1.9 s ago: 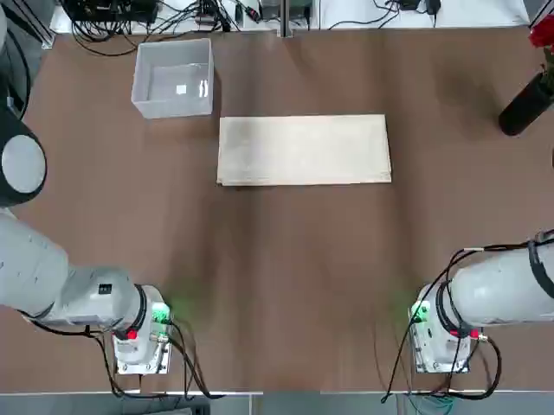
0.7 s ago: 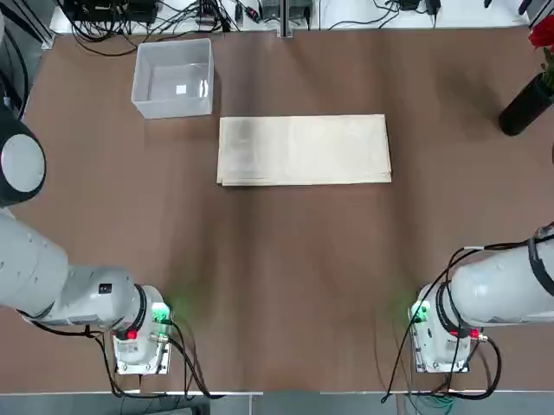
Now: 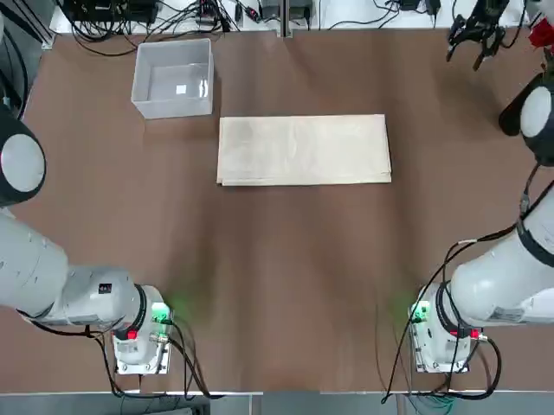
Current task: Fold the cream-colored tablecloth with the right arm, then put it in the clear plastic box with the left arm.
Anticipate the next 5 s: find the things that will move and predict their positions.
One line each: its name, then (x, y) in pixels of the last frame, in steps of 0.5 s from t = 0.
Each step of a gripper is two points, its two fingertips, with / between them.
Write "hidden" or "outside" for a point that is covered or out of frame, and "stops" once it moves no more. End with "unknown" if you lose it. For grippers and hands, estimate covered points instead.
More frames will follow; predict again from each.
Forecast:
right gripper: (448, 61)/(475, 70) (428, 78)/(452, 89) (408, 101)/(429, 112) (393, 122)/(413, 133) (387, 125)/(407, 136) (382, 128)/(401, 139) (378, 131)/(396, 142) (377, 134)/(393, 143) (375, 138)/(391, 145) (375, 140)/(386, 144) (373, 137)/(381, 137)

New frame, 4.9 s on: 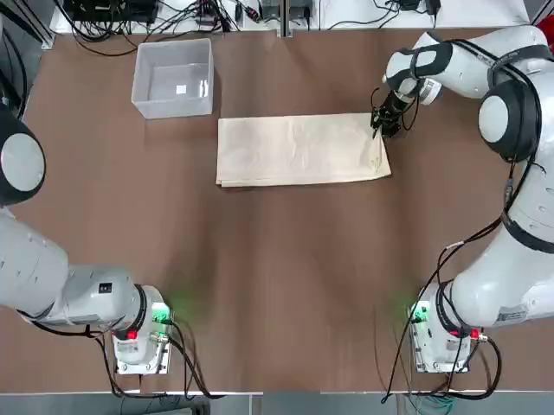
cream-colored tablecloth: (302, 150) (302, 150) (305, 149) (309, 147) (310, 146) (309, 145) (307, 145) (302, 144) (292, 144) (283, 144) (277, 144)
right gripper: (373, 137)/(381, 137) (373, 137)/(381, 137) (375, 128)/(383, 127) (378, 119)/(386, 117) (377, 110)/(385, 108) (373, 102)/(380, 102) (365, 98)/(372, 99) (352, 94)/(359, 96) (331, 93)/(338, 96) (310, 92)/(317, 96) (299, 88)/(305, 91)

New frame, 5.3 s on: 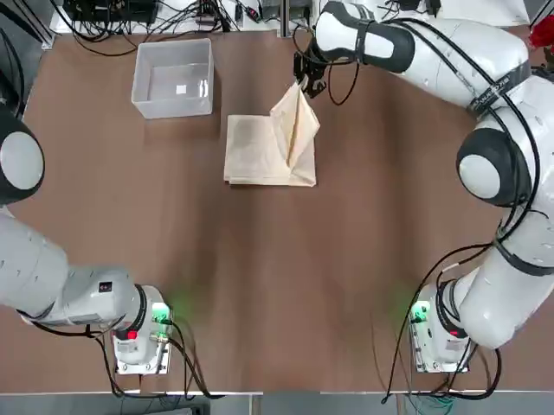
right gripper: (298, 87)/(304, 91) (292, 98)/(298, 101) (292, 103)/(298, 107) (293, 103)/(299, 109) (291, 105)/(296, 110) (284, 111)/(289, 116) (275, 118)/(279, 123) (271, 122)/(275, 127) (269, 124)/(274, 131) (266, 113)/(277, 124) (264, 102)/(280, 118)

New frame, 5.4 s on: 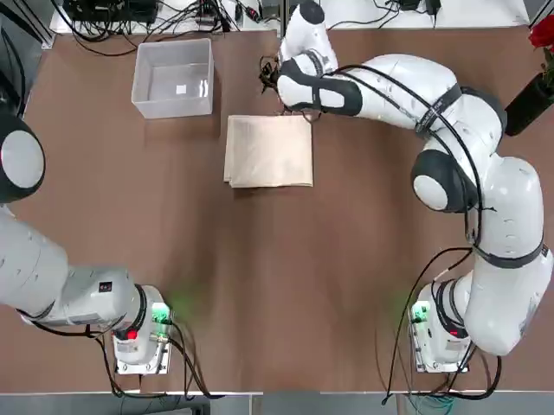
left gripper: outside outside outside outside outside (164, 48)/(188, 44) (208, 94)/(227, 88) (219, 110)/(237, 105) (220, 122)/(238, 116) (220, 135)/(237, 127) (223, 141)/(240, 134)
right gripper: (261, 93)/(282, 112) (303, 63)/(323, 81) (356, 29)/(379, 44) (412, 5)/(435, 19) outside outside outside outside outside outside outside

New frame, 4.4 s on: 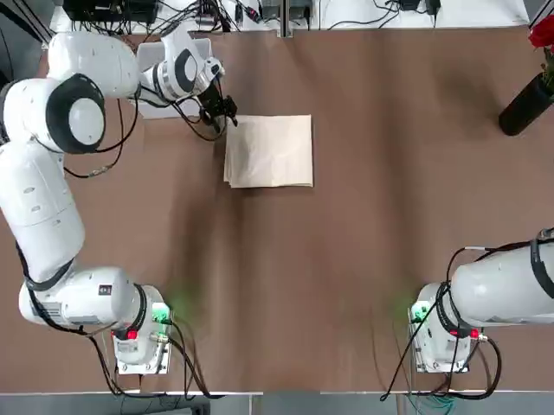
cream-colored tablecloth: (269, 151) (269, 151) (269, 151) (269, 151) (270, 151) (267, 147) (253, 144) (257, 155) (266, 157) (273, 150) (274, 148)
left gripper: (219, 134)/(236, 126) (223, 140)/(239, 132) (225, 142)/(242, 135) (229, 142)/(242, 138) (233, 142)/(240, 141) (234, 132)/(237, 132) (225, 116)/(229, 116) (242, 124)/(246, 124) (265, 127)/(268, 126) (270, 120)/(281, 114) (257, 114)/(277, 105)

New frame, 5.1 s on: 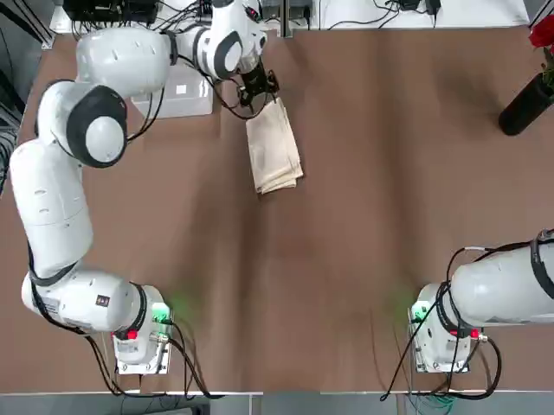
cream-colored tablecloth: (274, 148) (274, 148) (274, 148) (274, 148) (274, 148) (274, 148) (274, 148) (274, 148) (274, 148) (268, 146) (258, 143)
left gripper: (254, 112)/(275, 103) (237, 106)/(258, 94) (229, 107)/(250, 94) (227, 113)/(247, 99) (225, 118)/(245, 105) (230, 135)/(248, 123) (235, 147)/(251, 136) (241, 151)/(257, 139) (247, 150)/(264, 137) (247, 142)/(262, 131) (243, 132)/(253, 125)

